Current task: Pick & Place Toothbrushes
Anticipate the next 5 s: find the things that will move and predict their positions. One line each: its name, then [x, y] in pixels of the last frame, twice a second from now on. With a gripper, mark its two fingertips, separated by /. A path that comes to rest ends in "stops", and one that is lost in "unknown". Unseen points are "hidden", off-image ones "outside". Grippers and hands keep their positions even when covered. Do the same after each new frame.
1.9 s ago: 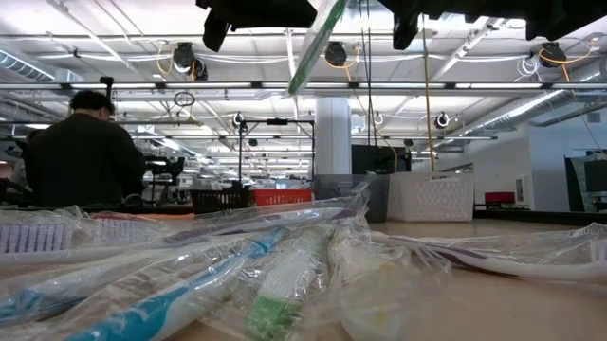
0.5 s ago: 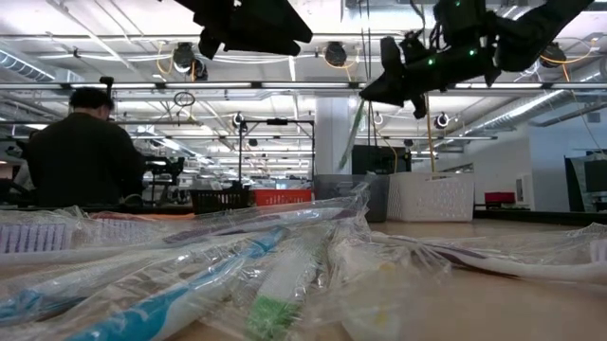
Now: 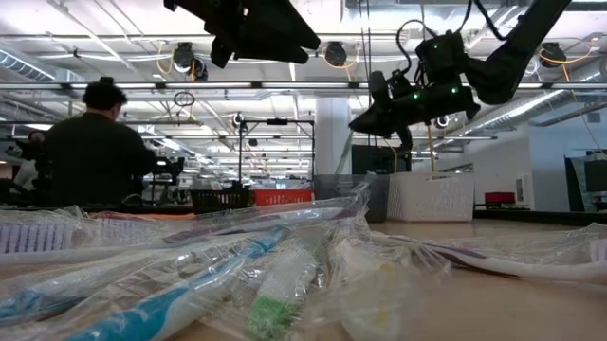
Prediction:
green toothbrush in clear wrapper: [345, 152] [341, 170] [339, 171] [350, 173] [359, 175] [359, 182] hidden hidden hidden hidden hidden
robot's left gripper: [308, 57]/[319, 44] [309, 58]/[319, 45] [309, 58]/[319, 45] [309, 58]/[319, 45] [309, 58]/[319, 45] [309, 59]/[319, 46] [306, 64]/[316, 53] [302, 70]/[312, 60] stops
robot's right gripper: [352, 125]/[353, 125] [347, 146]/[347, 146] [342, 145]/[345, 149] [346, 140]/[354, 151] [354, 139]/[363, 149] [355, 119]/[364, 130] [341, 122]/[345, 136] [358, 125]/[355, 146] [402, 109]/[390, 139] [458, 150]/[443, 174] [480, 213]/[459, 238]

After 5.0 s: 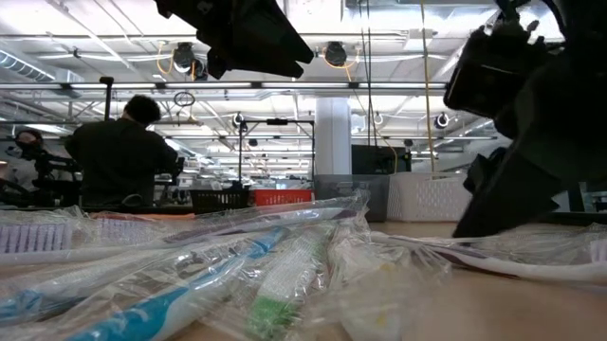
purple and white toothbrush in clear wrapper: [505, 259] [506, 259] [513, 260] [514, 246] [484, 180] [454, 114] [435, 77] [420, 75] [403, 72] [390, 71] [348, 74]
robot's left gripper: [303, 72]/[312, 59] [298, 80]/[307, 67] [298, 80]/[307, 67] [298, 80]/[307, 67] [315, 4]/outside [326, 19]/[327, 13] [381, 53]/[384, 71] [377, 74]/[375, 96] [385, 88]/[386, 106] [384, 103]/[384, 104] [353, 114]/[353, 114]
robot's right gripper: [480, 213]/[459, 238] [532, 231]/[495, 263] [567, 251]/[544, 265] [556, 229]/[556, 229] [496, 113]/[496, 113] [442, 101]/[442, 101] [426, 77]/[426, 77] [415, 61]/[415, 61] [409, 50]/[409, 50] [413, 52]/[413, 52] [389, 67]/[387, 71]

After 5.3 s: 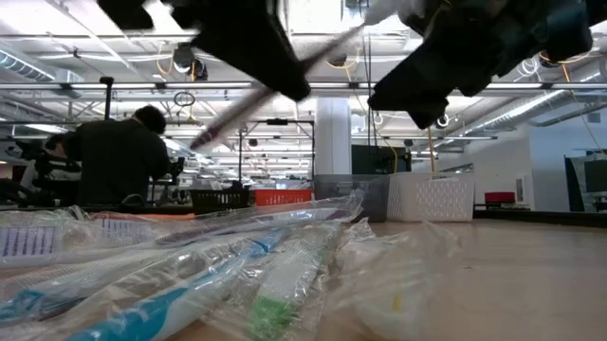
purple and white toothbrush in clear wrapper: [294, 72] [268, 84] [243, 95] [227, 113] [223, 131] [217, 140] [221, 157] [222, 170] [221, 177] [232, 191] [232, 192]
robot's left gripper: [309, 92]/[309, 93] [265, 52]/[265, 52] [245, 89]/[245, 89] [239, 116]/[239, 116] [233, 128]/[234, 127] [226, 132]/[227, 132] [226, 151]/[227, 151] [225, 157]/[228, 155] [220, 164]/[228, 159] [212, 173]/[225, 166] [223, 168]/[236, 161]
robot's right gripper: [378, 92]/[372, 103] [391, 82]/[383, 96] [400, 70]/[390, 85] [400, 69]/[390, 85] [401, 71]/[391, 86] [400, 70]/[390, 86] [397, 73]/[387, 87] [395, 74]/[385, 88] [394, 75]/[385, 89] [393, 76]/[383, 90] [397, 85]/[388, 98]

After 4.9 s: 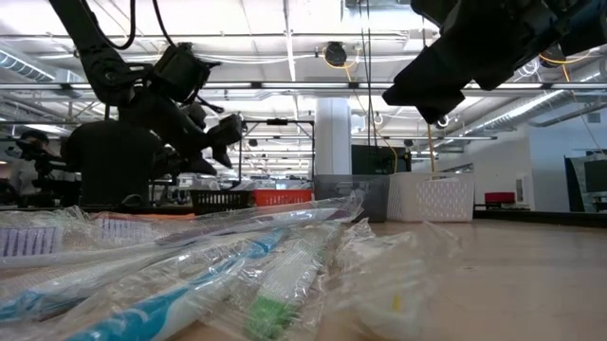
orange-red and white toothbrush in clear wrapper: [81, 220] [81, 220] [81, 220] [81, 220] [80, 217] [75, 200] [89, 164] [178, 68] [243, 11] [259, 2] [266, 1]
robot's left gripper: [219, 172]/[232, 165] [244, 160]/[253, 152] [179, 200]/[176, 189] [125, 215]/[111, 209] [90, 227]/[73, 227] [80, 238]/[78, 238] [155, 159]/[155, 159] [240, 42]/[240, 42] outside outside outside
robot's right gripper: [396, 84]/[387, 97] [397, 84]/[388, 98] [397, 84]/[388, 98] [397, 84]/[388, 98] [397, 84]/[388, 98] [396, 82]/[387, 96] [395, 82]/[386, 96] [380, 53]/[373, 66] [376, 3]/[366, 17] outside outside

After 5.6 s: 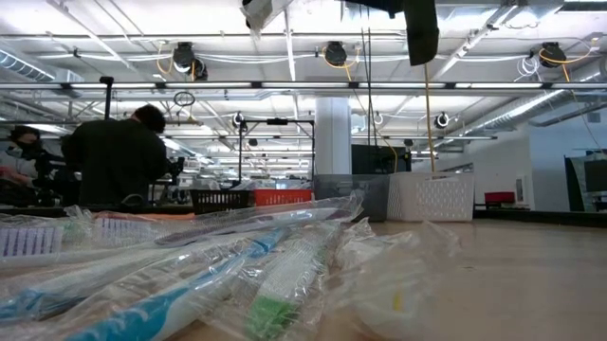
orange-red and white toothbrush in clear wrapper: [273, 1] [269, 1] [265, 2] [265, 3] [291, 4] [361, 6] [363, 36] [368, 67] [385, 103] [411, 137] [411, 158]
robot's right gripper: outside [307, 2]/outside outside outside outside outside [348, 30]/[348, 30] [364, 51]/[364, 51] [376, 92]/[376, 92] [403, 125]/[403, 125] [404, 147]/[404, 147]

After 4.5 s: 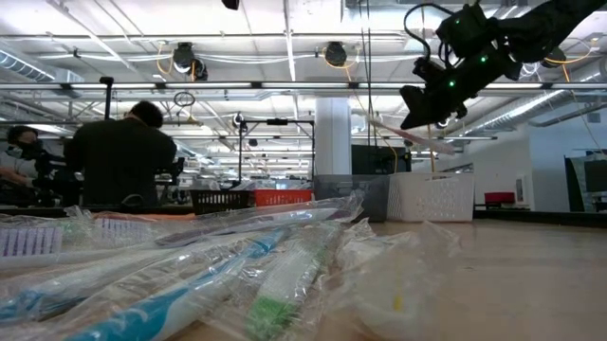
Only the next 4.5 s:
orange-red and white toothbrush in clear wrapper: [411, 137] [411, 158] [417, 173] [421, 175] [426, 176] [432, 176] hidden hidden hidden hidden
robot's right gripper: [403, 125]/[403, 125] [404, 147]/[404, 147] [409, 165]/[409, 165] [412, 172]/[412, 172] [410, 173]/[416, 174] [389, 157]/[398, 164] [369, 140]/[373, 149] [362, 123]/[360, 135] [387, 101]/[374, 116] [412, 104]/[393, 118]

